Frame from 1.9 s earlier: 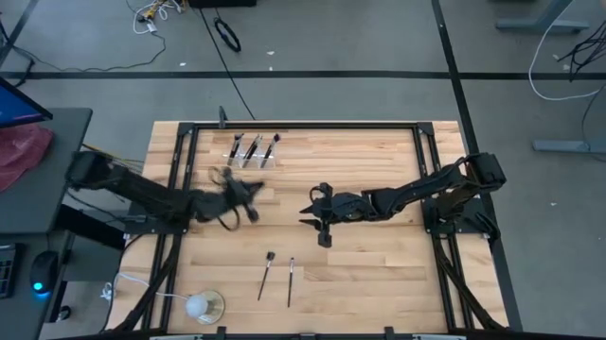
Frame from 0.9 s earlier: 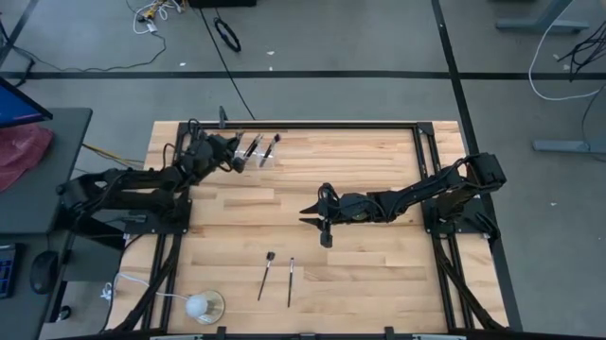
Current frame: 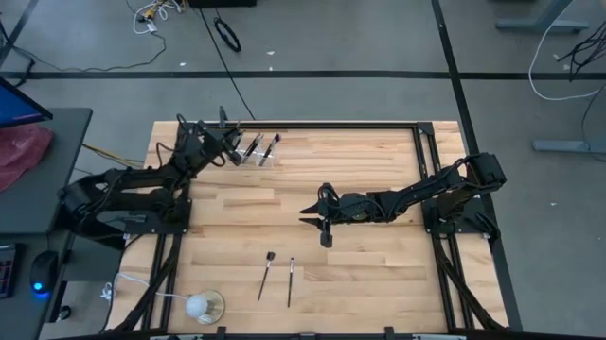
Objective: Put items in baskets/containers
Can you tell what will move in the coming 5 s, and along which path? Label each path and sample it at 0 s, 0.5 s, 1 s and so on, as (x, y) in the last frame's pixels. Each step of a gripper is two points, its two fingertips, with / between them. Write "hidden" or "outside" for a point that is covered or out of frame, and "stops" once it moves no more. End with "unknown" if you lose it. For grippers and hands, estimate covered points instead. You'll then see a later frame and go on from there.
wide-headed black makeup brush: (266, 275) (266, 275) (266, 275) (266, 275) (266, 275) (266, 275) (266, 275) (265, 262) (267, 250) (268, 245) (261, 245)
robot's left gripper: (239, 128)/(240, 129) (241, 132)/(242, 133) (238, 136)/(240, 138) (238, 131)/(244, 138) (259, 185)/(261, 192) (268, 244)/(269, 253) (264, 258)/(270, 273) (262, 247)/(266, 256) (270, 231)/(273, 239) (275, 235)/(275, 236) (266, 231)/(269, 241)

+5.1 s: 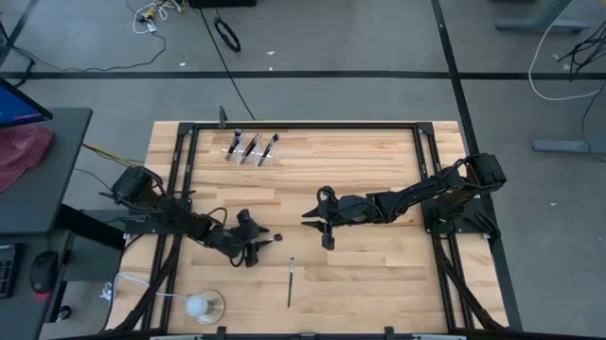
wide-headed black makeup brush: (259, 245) (259, 245) (259, 244) (263, 241) (280, 228) (288, 222) (288, 220) (288, 221) (285, 204) (281, 175) (277, 161)
robot's left gripper: (265, 232)/(267, 242) (262, 237)/(264, 247) (263, 242)/(263, 246) (269, 241)/(269, 242) (291, 226)/(291, 226) (298, 218)/(298, 218) (297, 216)/(297, 217) (297, 216)/(297, 217) (297, 216)/(299, 221) (271, 210)/(278, 225) (251, 210)/(259, 220)
robot's right gripper: (302, 223)/(303, 217) (301, 222)/(302, 216) (301, 222)/(301, 216) (304, 223)/(305, 217) (316, 226)/(317, 218) (306, 227)/(307, 216) (306, 217)/(307, 210) (306, 214)/(306, 212) (305, 216)/(305, 216) (303, 183)/(303, 183) (283, 137)/(283, 136)

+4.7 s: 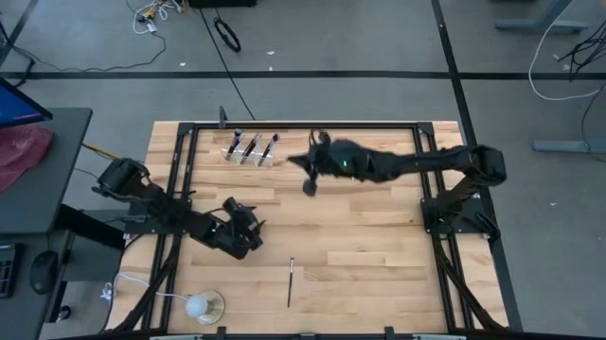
wide-headed black makeup brush: (279, 163) (275, 159) (271, 155) (266, 151) stops
robot's left gripper: (259, 208)/(267, 221) (251, 208)/(259, 217) (251, 206)/(259, 216) (251, 206)/(259, 215) (251, 206)/(260, 215) (254, 208)/(262, 219) (289, 234)/(292, 248) (300, 265)/(303, 280) (290, 274)/(297, 286) (283, 256)/(292, 268) (289, 250)/(294, 263)
robot's right gripper: (292, 161)/(292, 161) (277, 135)/(277, 134) (276, 141)/(277, 140) (276, 141)/(276, 139) (274, 131)/(278, 125) (275, 155)/(276, 148) (315, 198)/(315, 197) (341, 206)/(341, 206) (340, 226)/(340, 226) stops

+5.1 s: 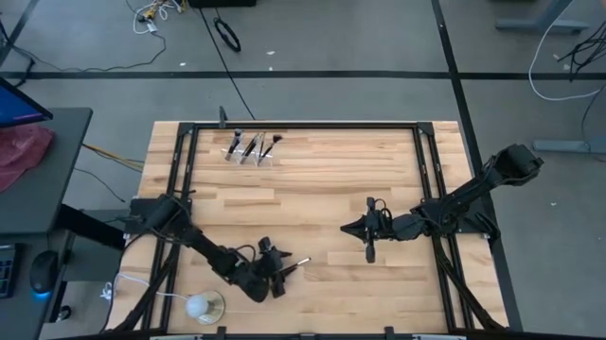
thin silver-tipped makeup brush: (289, 269) (290, 267) (292, 265) (304, 246) (308, 247) (311, 248) (311, 248) (312, 246) (308, 237) (280, 195) (253, 147)
robot's left gripper: (290, 250)/(295, 263) (292, 259)/(293, 265) (298, 259)/(298, 260) (312, 245)/(312, 246) (319, 244)/(320, 246) (318, 245)/(319, 246) (317, 243)/(319, 247) (322, 239)/(326, 252) (325, 246)/(325, 248) (291, 201)/(292, 202) (253, 139)/(254, 140)
robot's right gripper: (341, 230)/(341, 229) (341, 230)/(341, 229) (343, 239)/(343, 238) (338, 250)/(340, 239) (327, 251)/(327, 238) (320, 251)/(320, 243) (320, 247)/(320, 246) (321, 246)/(321, 246) (321, 246)/(321, 245) (326, 242)/(327, 236) (333, 239)/(333, 234)

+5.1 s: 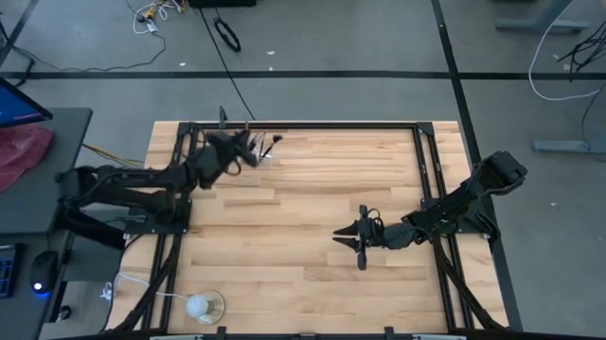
thin silver-tipped makeup brush: (247, 137) (252, 137) (252, 141) (254, 146) stops
robot's left gripper: (250, 132)/(251, 132) (254, 130)/(255, 131) (253, 134)/(255, 135) (252, 135)/(256, 138) (262, 150)/(264, 153) (269, 173)/(270, 175) (269, 173)/(270, 175) (269, 174)/(270, 176) (270, 177)/(270, 178) (253, 168)/(253, 168) (241, 186)/(241, 186)
robot's right gripper: (333, 239)/(333, 234) (333, 238)/(333, 233) (333, 238)/(333, 233) (333, 239)/(333, 233) (346, 242)/(346, 238) (374, 214)/(374, 214) (376, 204)/(376, 204) (374, 198)/(374, 198) (374, 209)/(374, 208) stops

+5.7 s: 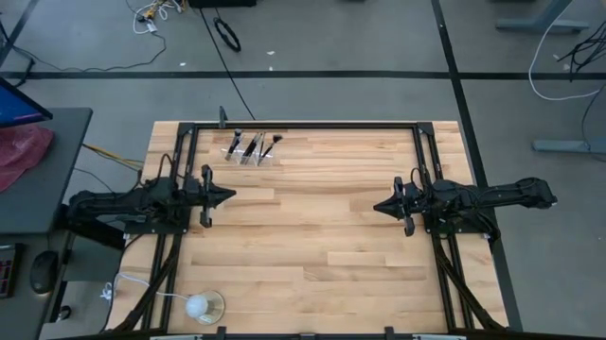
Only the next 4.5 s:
robot's right gripper: (374, 209)/(374, 207) (374, 208)/(374, 207) (375, 208)/(374, 207) (379, 195)/(379, 194) stops

